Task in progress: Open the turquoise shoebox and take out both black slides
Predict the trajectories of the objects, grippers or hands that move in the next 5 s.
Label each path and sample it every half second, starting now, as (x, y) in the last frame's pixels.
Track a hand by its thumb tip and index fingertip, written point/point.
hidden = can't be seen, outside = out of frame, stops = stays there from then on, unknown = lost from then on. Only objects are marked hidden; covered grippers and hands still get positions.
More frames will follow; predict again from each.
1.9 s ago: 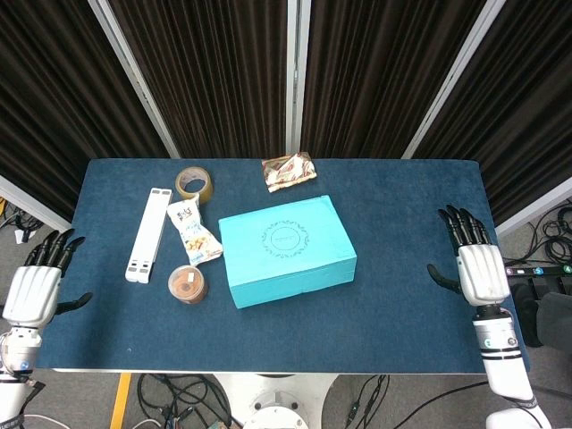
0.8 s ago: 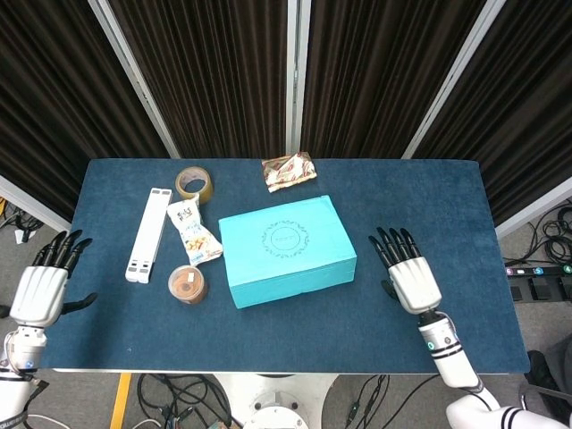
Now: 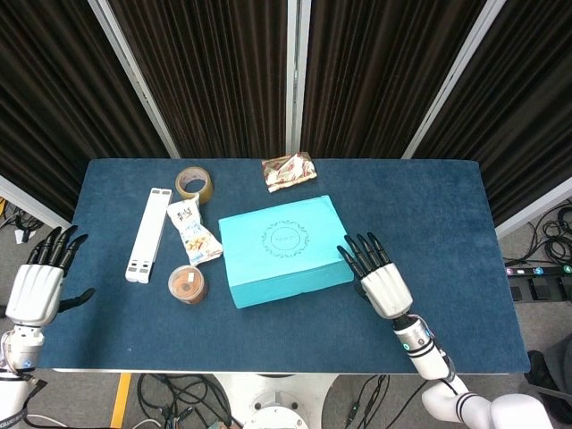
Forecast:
turquoise shoebox: (286, 251) (286, 251) (286, 251) (286, 251) (283, 248) (280, 246) (281, 245) (280, 244) (277, 232) (274, 227) (271, 218)
left robot hand: (94, 290)/(88, 235) (89, 288)/(81, 234) (87, 285)/(78, 232) (85, 284)/(76, 230) (85, 283)/(75, 230) (88, 284)/(78, 230) (88, 285)/(79, 231) (88, 287)/(80, 232) (88, 289)/(82, 234) (88, 290)/(83, 236) (91, 291)/(86, 237)
right robot hand: (356, 282)/(338, 247) (349, 285)/(330, 249) (346, 282)/(325, 251) (344, 279)/(321, 250) (341, 276)/(317, 247) (341, 273)/(318, 244) (342, 261)/(323, 231) (335, 241)/(313, 202) (325, 196)/(310, 152) (313, 183)/(292, 131) (298, 176)/(277, 123)

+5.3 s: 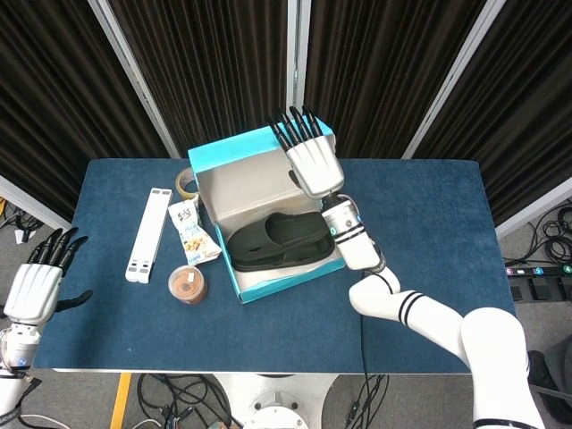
black slide: (279, 236) (279, 236) (279, 236) (279, 236) (279, 236) (278, 235) (276, 229) (276, 209) (301, 186) (380, 176) (423, 189)
left robot hand: (92, 291)/(88, 238) (94, 291)/(90, 237) (93, 290)/(88, 236) (93, 290)/(87, 235) (91, 291)/(85, 236) (89, 292)/(83, 238) (90, 293)/(84, 239) (91, 293)/(86, 238) (95, 291)/(90, 237) (98, 292)/(96, 237) (101, 293)/(100, 239)
right robot hand: (290, 172)/(267, 119) (300, 196)/(273, 146) (310, 225)/(288, 184) (320, 243)/(307, 207) (310, 242)/(296, 207) (298, 239)/(286, 210) (294, 232)/(286, 214) (297, 215)/(290, 203) (330, 200)/(324, 189) (403, 195)/(398, 184) (440, 202)/(437, 189)

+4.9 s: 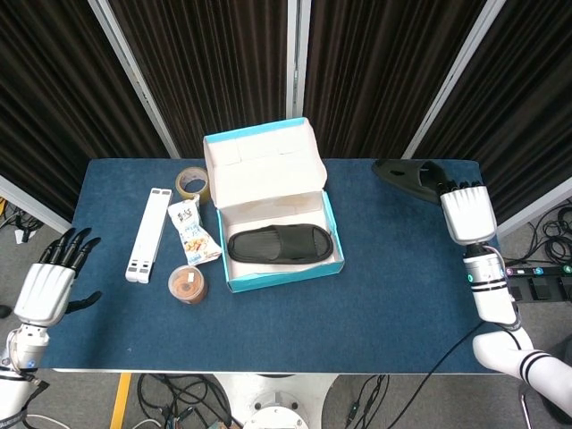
black slide: (424, 181) (418, 219) (419, 235) (409, 242) stops
black slide: (280, 244) (280, 244) (280, 244) (280, 244) (280, 244) (280, 244) (280, 244) (280, 245) (280, 242) (278, 234) (274, 228)
left robot hand: (101, 292)/(100, 239) (103, 294)/(102, 240) (103, 293)/(101, 239) (101, 292)/(99, 237) (94, 291)/(89, 235) (86, 288)/(80, 233) (83, 288)/(75, 232) (82, 290)/(74, 234) (82, 290)/(75, 235) stops
right robot hand: (442, 197)/(438, 186) (436, 223)/(432, 203) (421, 233)/(409, 199) (371, 231)/(353, 199) (312, 239)/(290, 207) (299, 249)/(271, 215) (297, 256)/(269, 216) (295, 257)/(271, 221) (291, 254)/(270, 218) (290, 248)/(266, 212) (287, 243)/(263, 206)

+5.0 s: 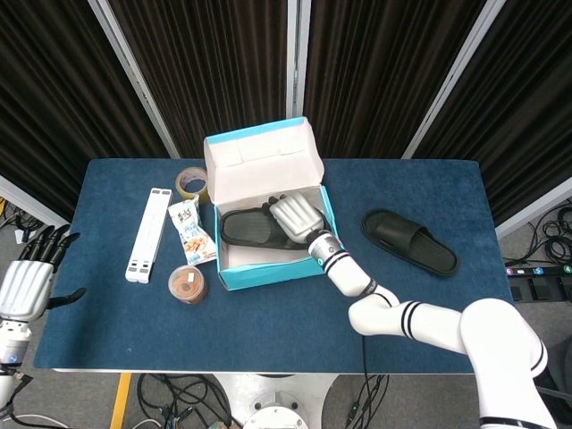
black slide: (274, 228) (273, 231) (280, 234) (276, 229) (271, 220) (270, 225) (269, 231) (265, 237) (265, 239) (274, 222) (312, 212)
right robot hand: (287, 243)/(263, 206) (289, 248)/(263, 210) (281, 247)/(267, 217) (274, 243)/(257, 219) (268, 237)/(251, 218) (271, 239)/(256, 216) (278, 240)/(265, 213) (281, 242)/(269, 213) (283, 242)/(273, 214) (296, 227)/(285, 199) (337, 220)/(326, 191)

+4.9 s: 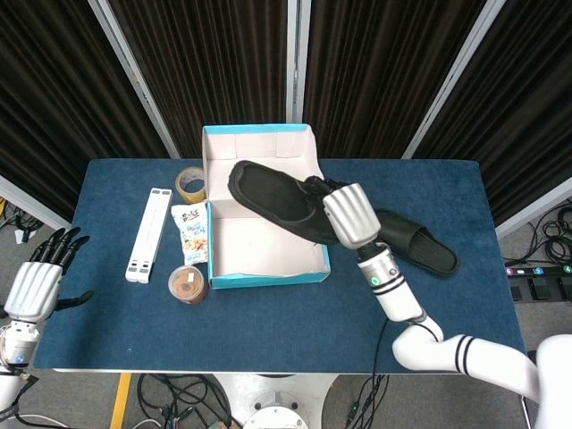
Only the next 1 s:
black slide: (290, 203) (399, 248) (406, 273)
right robot hand: (316, 211)/(305, 181) (420, 257)/(409, 227) (425, 280)/(416, 249)

